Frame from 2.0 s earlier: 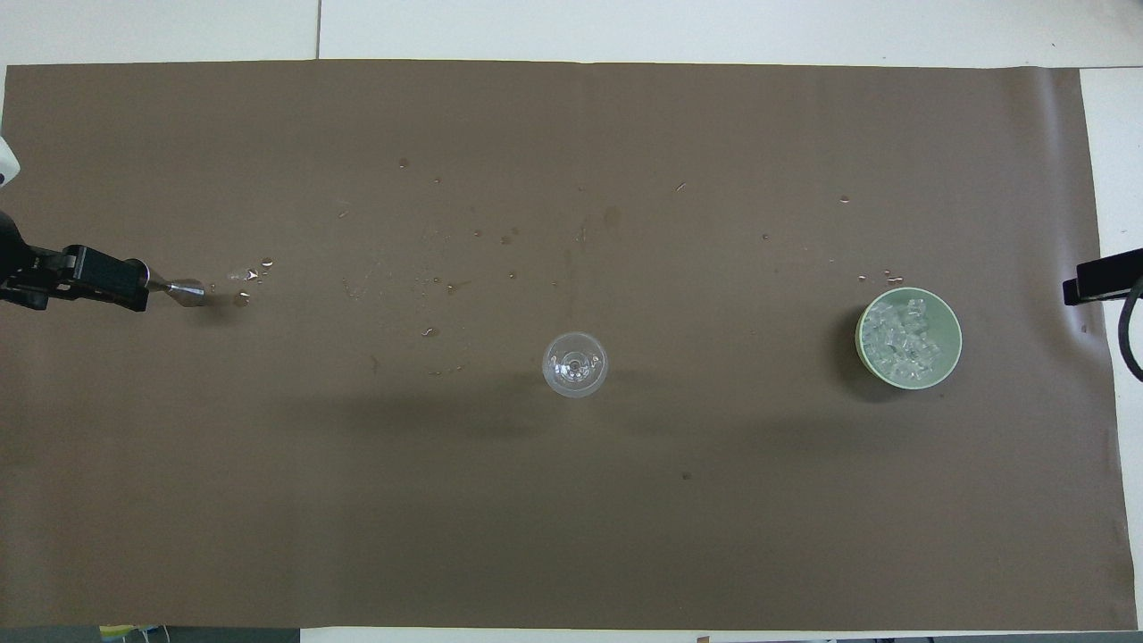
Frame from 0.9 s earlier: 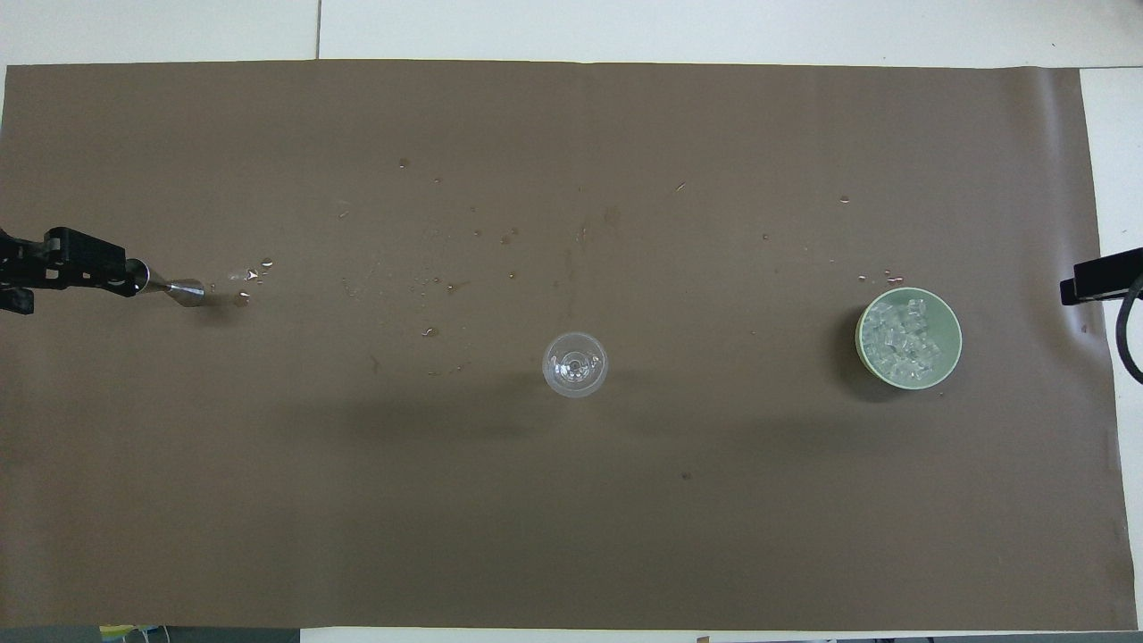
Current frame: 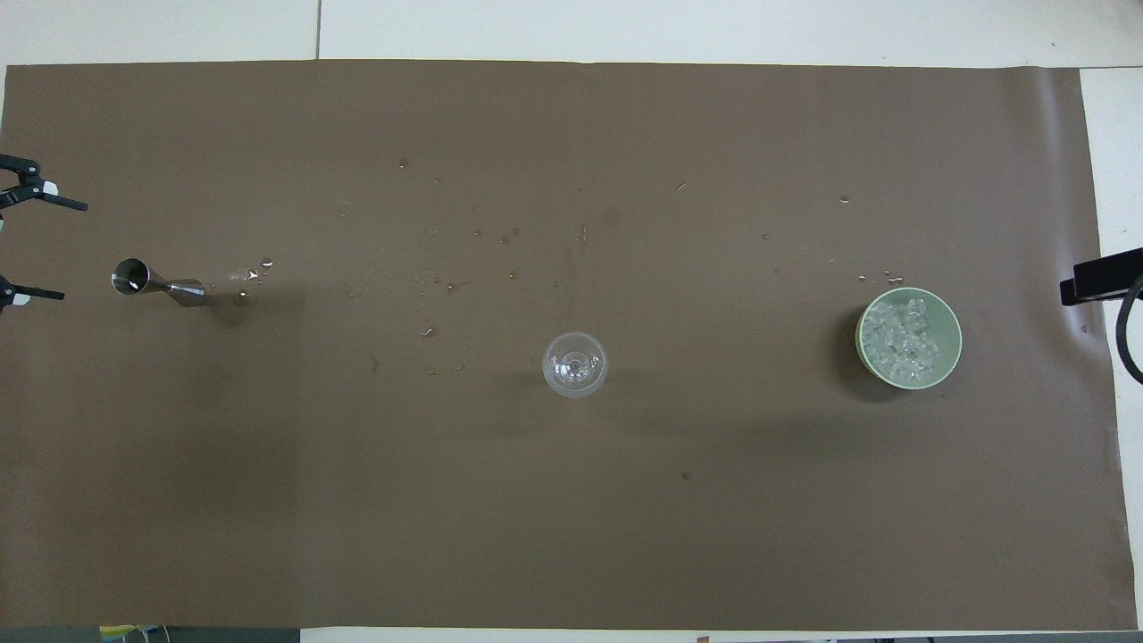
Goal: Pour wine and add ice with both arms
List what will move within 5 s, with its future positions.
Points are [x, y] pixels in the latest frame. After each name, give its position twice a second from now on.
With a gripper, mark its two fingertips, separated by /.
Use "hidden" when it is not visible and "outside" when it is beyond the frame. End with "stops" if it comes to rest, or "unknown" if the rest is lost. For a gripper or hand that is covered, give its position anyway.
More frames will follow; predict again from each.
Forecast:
steel jigger: [159, 284] [159, 284] [159, 284] [159, 284] [159, 284] [159, 284] [159, 284] [156, 280] [158, 268] [229, 267] [388, 275]
robot's left gripper: [80, 210]/[59, 292] [74, 218]/[69, 288] [98, 243]/[94, 305] [131, 264]/[137, 325] [153, 266]/[168, 326] [157, 262]/[178, 319] [159, 260]/[179, 310] [175, 268]/[180, 281] [172, 262]/[176, 278] [261, 257]/[261, 276] [403, 272]/[402, 291]
robot's right gripper: outside/[1071, 292] outside/[1071, 292] outside/[1071, 292] outside/[1071, 292] outside/[1071, 292] outside/[1071, 292] outside/[1071, 292] outside/[1072, 312] outside/[1071, 305] [1063, 294]/[977, 300] [970, 322]/[903, 332]

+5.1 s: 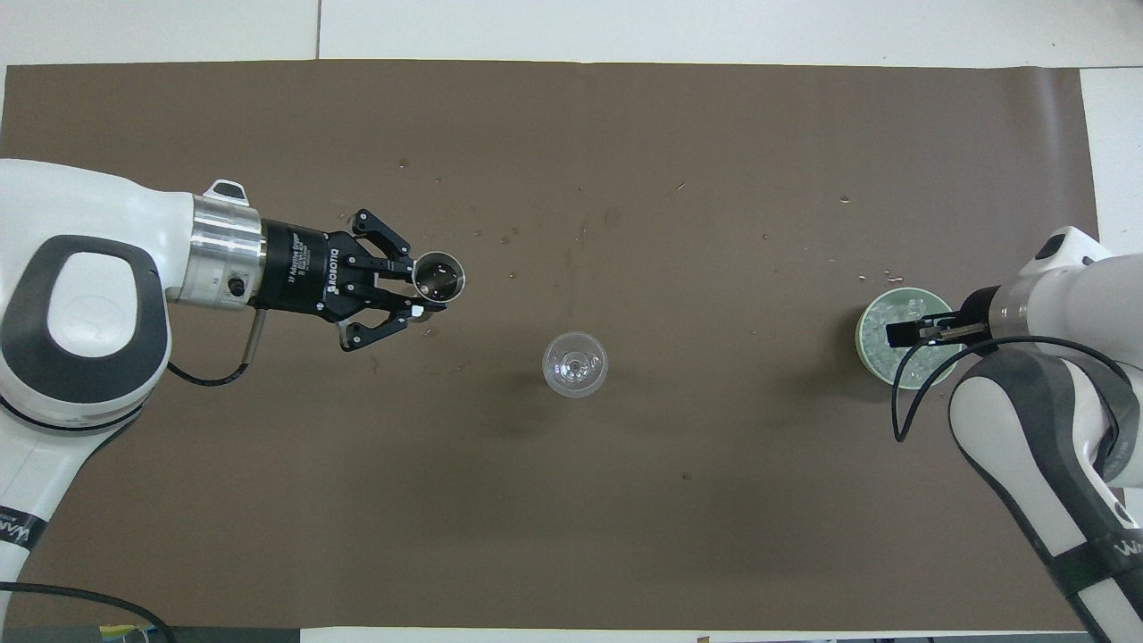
steel jigger: [438, 277] [499, 323] [520, 339] [530, 347] [536, 351] [541, 354] hidden hidden hidden [430, 259] [333, 232]
robot's left gripper: [442, 282]/[442, 301] [494, 319]/[493, 337] [506, 334]/[504, 352] [510, 335]/[509, 353] [509, 338]/[506, 355] [509, 335]/[505, 352] [514, 335]/[508, 352] [515, 333]/[509, 351] [498, 317]/[494, 335] [431, 262]/[431, 281] [328, 230]/[331, 248]
robot's right gripper: [952, 323]/[892, 332] [926, 333]/[883, 338] [926, 337]/[887, 342] [927, 333]/[889, 337] [922, 336]/[887, 340] [918, 340]/[886, 343] [917, 340]/[887, 343] [909, 341]/[892, 343] [906, 338]/[888, 340] [866, 307]/[846, 308] [696, 317]/[672, 316]

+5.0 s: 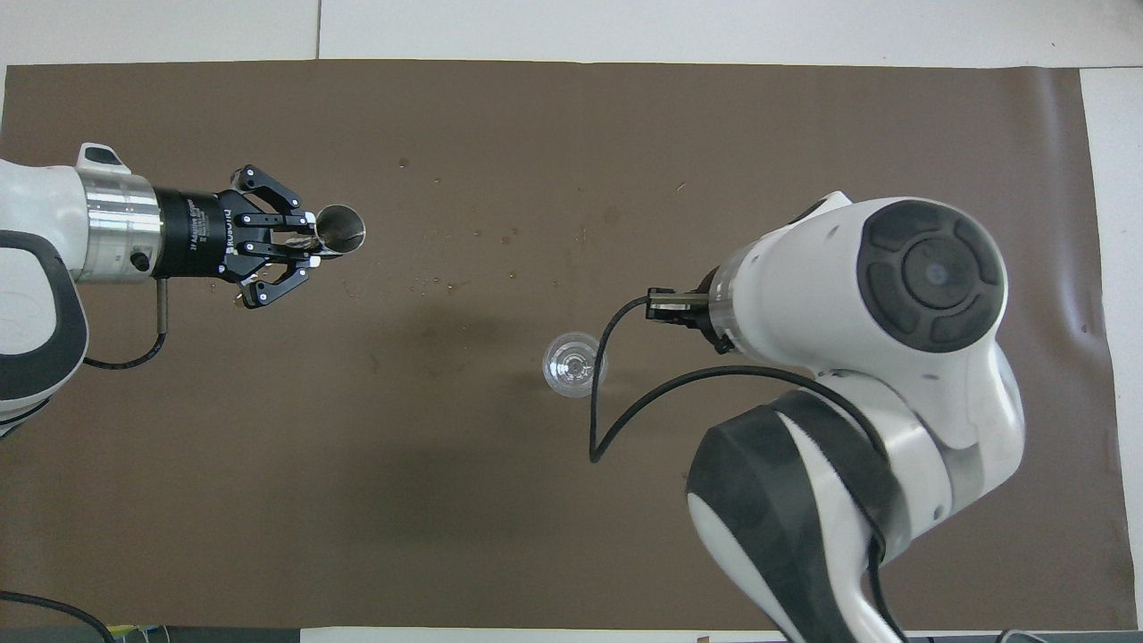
steel jigger: [332, 232] [225, 273] [189, 281] [183, 276] [187, 283] [190, 288] stops
robot's left gripper: [327, 230]/[330, 248] [239, 263]/[242, 280] [207, 271]/[211, 286] [202, 265]/[207, 279] [207, 272]/[211, 286] [204, 276]/[212, 297] [164, 271]/[176, 334] [95, 256]/[85, 324] [101, 234]/[57, 297] [133, 248]/[53, 281] [145, 275]/[53, 286]
robot's right gripper: [695, 318]/[671, 316] [593, 359]/[569, 357] [581, 375]/[558, 373] [593, 371]/[545, 366] [677, 352]/[594, 338] [974, 303]/[885, 292] [1113, 329]/[1018, 322] outside/[1061, 311] outside/[1081, 297] stops

